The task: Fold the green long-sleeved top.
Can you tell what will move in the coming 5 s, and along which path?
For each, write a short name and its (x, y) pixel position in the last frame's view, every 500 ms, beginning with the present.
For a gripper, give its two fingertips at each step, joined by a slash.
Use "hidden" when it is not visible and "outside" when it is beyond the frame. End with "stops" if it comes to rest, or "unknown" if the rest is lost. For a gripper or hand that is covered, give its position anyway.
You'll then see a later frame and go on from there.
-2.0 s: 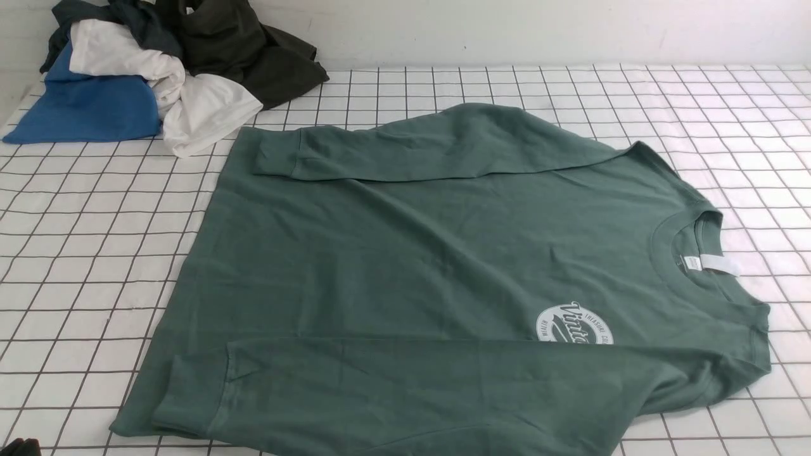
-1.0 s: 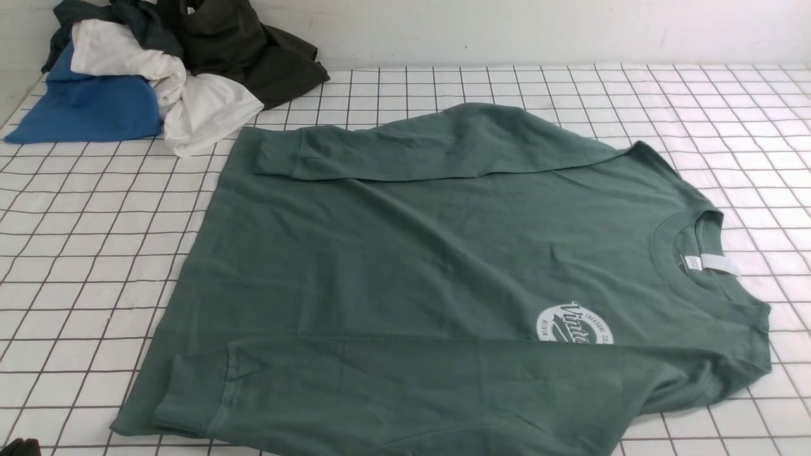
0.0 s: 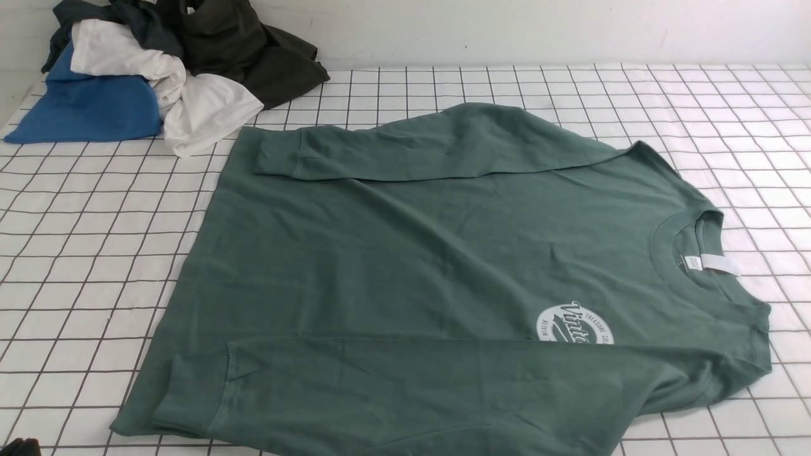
green long-sleeved top: (428, 289) (428, 289) (428, 289) (428, 289) (428, 289) (428, 289) (431, 290) (445, 298) (446, 309) (452, 323) (460, 338)
robot's left gripper: outside (78, 417)/(78, 417) (89, 408)/(90, 408) (60, 349)/(60, 350) (95, 386)/(95, 386) (72, 389)/(73, 389) (107, 364)/(111, 366) (123, 358)/(131, 361) (187, 348)/(195, 355) (173, 338)/(184, 346) (177, 340)/(199, 355)
robot's right gripper: outside outside outside outside (778, 228)/(782, 227) (773, 236)/(776, 235) (755, 243)/(758, 241) (736, 276)/(738, 274) (757, 284)/(760, 282) (793, 289)/(796, 287) (805, 297)/(808, 295)

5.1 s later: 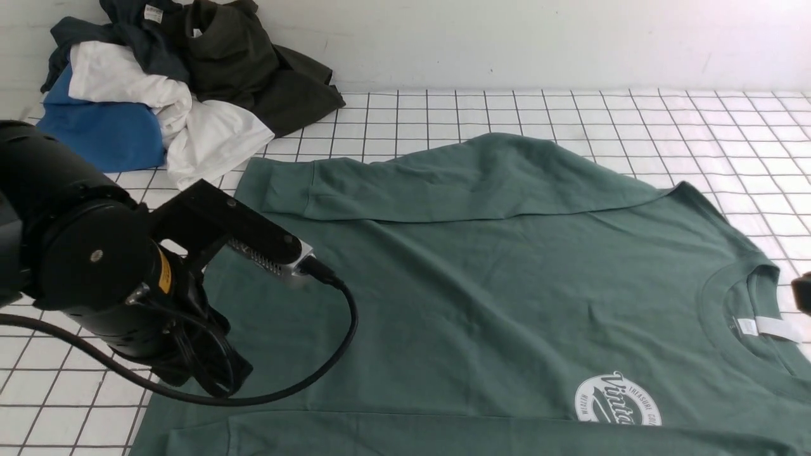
robot's left gripper: (175, 342)/(201, 360) (151, 379)/(197, 397) (153, 399)/(198, 417) (166, 421)/(208, 440) (183, 442)/(205, 450) (185, 433)/(187, 434) (214, 237)/(216, 238) (242, 178)/(244, 179) (228, 215)/(252, 228) (249, 182)/(284, 186) (270, 198)/(300, 201)
robot's right gripper: (806, 292)/(809, 290) (729, 305)/(732, 303) (688, 345)/(690, 343) (701, 341)/(703, 339) (705, 336)/(707, 334) (708, 340)/(710, 337) (734, 355)/(734, 355) (705, 373)/(705, 373) (694, 348)/(695, 348) (669, 218)/(677, 215) (648, 262)/(655, 259)

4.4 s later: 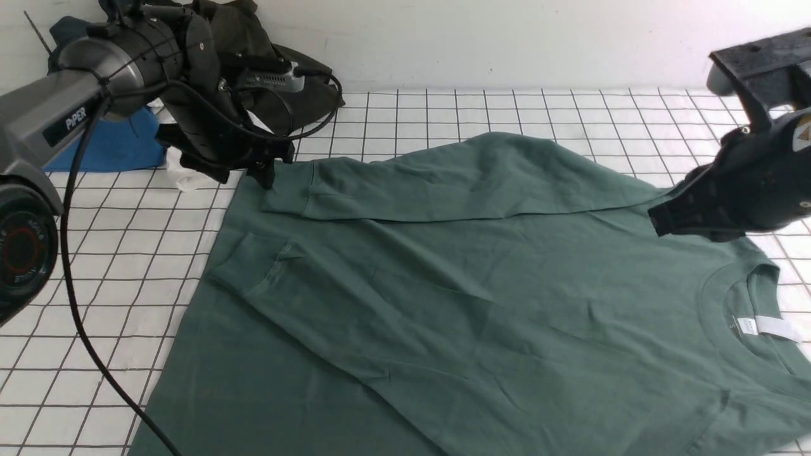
robot's left gripper: (238, 180)/(275, 185) (268, 198)/(301, 201) (283, 189)/(285, 189) (241, 99)/(243, 100) (191, 251)/(193, 252) (159, 309)/(191, 314) (174, 424)/outside outside outside outside outside
robot's right gripper: (674, 223)/(682, 221) (649, 260)/(656, 257) (650, 267)/(658, 264) (673, 273)/(680, 269) (714, 239)/(722, 236) (683, 277)/(690, 273) outside/(681, 450) outside outside outside/(719, 447) outside/(729, 433)

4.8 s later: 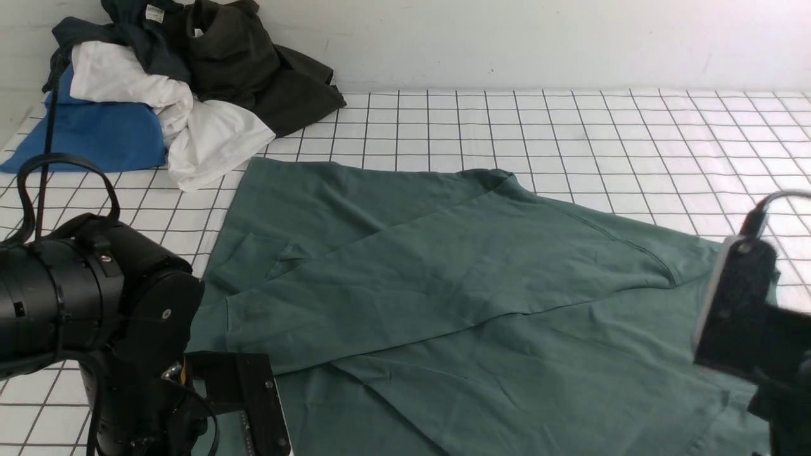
green long-sleeved top: (454, 342) (454, 342) (454, 342) (454, 342) (454, 332) (455, 288) (457, 273) stops
robot's left gripper: outside outside outside outside outside (160, 286)/(160, 288) (216, 166)/(216, 167) (218, 210)/(219, 211) (212, 281)/(229, 300) (209, 281)/(227, 301) (207, 293)/(218, 303)
robot's right gripper: outside/(758, 414) outside/(684, 424) outside/(694, 438) outside/(679, 423) (697, 441)/(697, 439) (690, 286)/(691, 284) (627, 197)/(628, 196) (604, 186)/(605, 185) stops

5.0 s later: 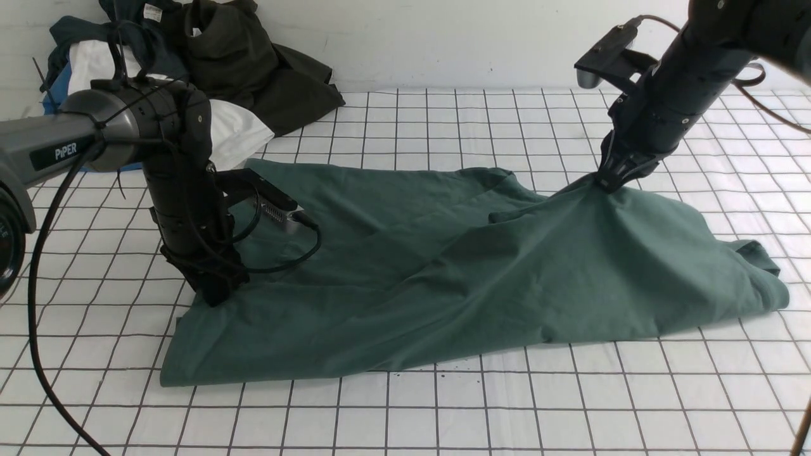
green long-sleeved top: (454, 270) (453, 266) (461, 246) (466, 226) (468, 221) (473, 224) (474, 228) (474, 229) (474, 230) (476, 231) (526, 231)
robot's left gripper: (207, 293)/(218, 303) (202, 279)/(204, 281) (207, 160)/(209, 161) (212, 123)/(214, 125) (221, 127)/(224, 129) (232, 151)/(235, 152) (215, 115)/(245, 127) (261, 189)/(262, 189) (256, 237)/(256, 237) (255, 237)/(255, 237) (253, 222)/(253, 222)
robot's right gripper: (601, 187)/(602, 185) (601, 187)/(602, 185) (606, 155)/(607, 153) (619, 157)/(620, 156) (611, 128)/(613, 127) (605, 171)/(606, 169) (631, 155)/(664, 139) (718, 168)/(760, 166) (717, 267)/(761, 271) (723, 276)/(741, 277) outside

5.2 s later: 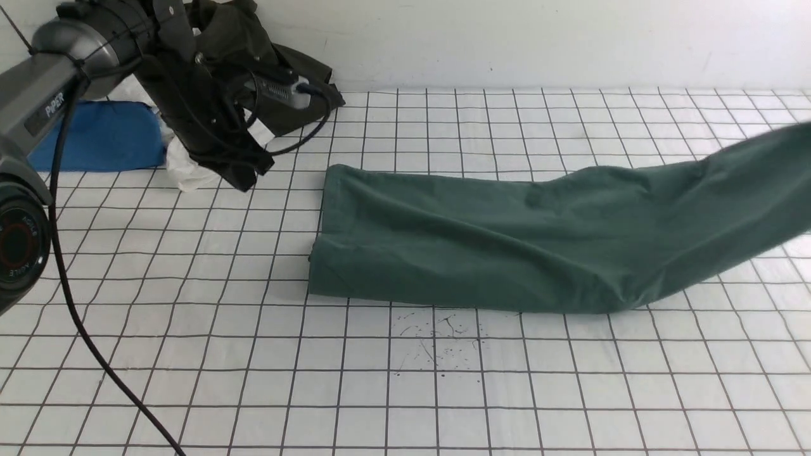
green long-sleeved top: (558, 232) (482, 228) (471, 233) (460, 239) (456, 241) stops
robot's left gripper: (251, 187)/(251, 187) (238, 158)/(238, 158) (199, 137)/(199, 137) (397, 170)/(397, 170) (450, 222)/(450, 222) (370, 160)/(370, 160) (417, 145)/(417, 145) (349, 210)/(350, 210) (354, 223)/(377, 230) (353, 254)/(354, 254) (325, 164)/(325, 164)
robot's right gripper: outside (460, 94)/(463, 93) (329, 130)/(362, 118) (538, 53)/(558, 45) (564, 183)/(564, 183) (555, 183)/(555, 183) (548, 183)/(548, 183) (547, 187)/(547, 187) (546, 194)/(546, 194) (518, 251)/(518, 251) (512, 151)/(512, 151)

